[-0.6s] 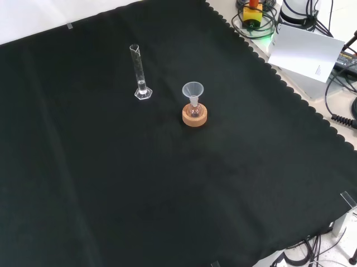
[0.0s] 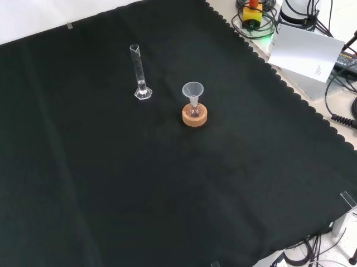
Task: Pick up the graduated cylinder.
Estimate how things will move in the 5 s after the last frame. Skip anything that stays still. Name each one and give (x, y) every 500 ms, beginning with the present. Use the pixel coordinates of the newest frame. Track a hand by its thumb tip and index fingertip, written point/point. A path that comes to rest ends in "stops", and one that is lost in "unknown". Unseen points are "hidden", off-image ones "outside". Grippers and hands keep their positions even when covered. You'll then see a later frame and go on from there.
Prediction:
white five-fingered robot hand: outside outside outside (154, 10)/(122, 6) (154, 21)/(120, 17) (152, 26)/(117, 20) (148, 20)/(114, 12) (154, 35)/(120, 30) (159, 51)/(126, 49) (157, 60)/(126, 58) (156, 67)/(124, 65)

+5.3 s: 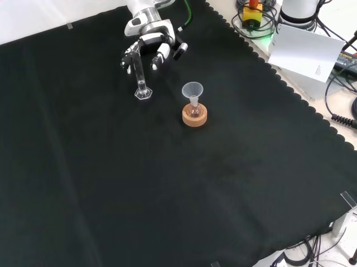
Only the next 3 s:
clear glass graduated cylinder: (139, 73) (139, 73) (139, 73) (140, 73) (143, 69) (148, 62) (152, 55)
white five-fingered robot hand: (154, 69)/(123, 67) (150, 71)/(124, 70) (149, 73)/(122, 72) (147, 75)/(126, 75) (150, 72)/(132, 71) (154, 66)/(138, 64) (159, 60)/(143, 57)

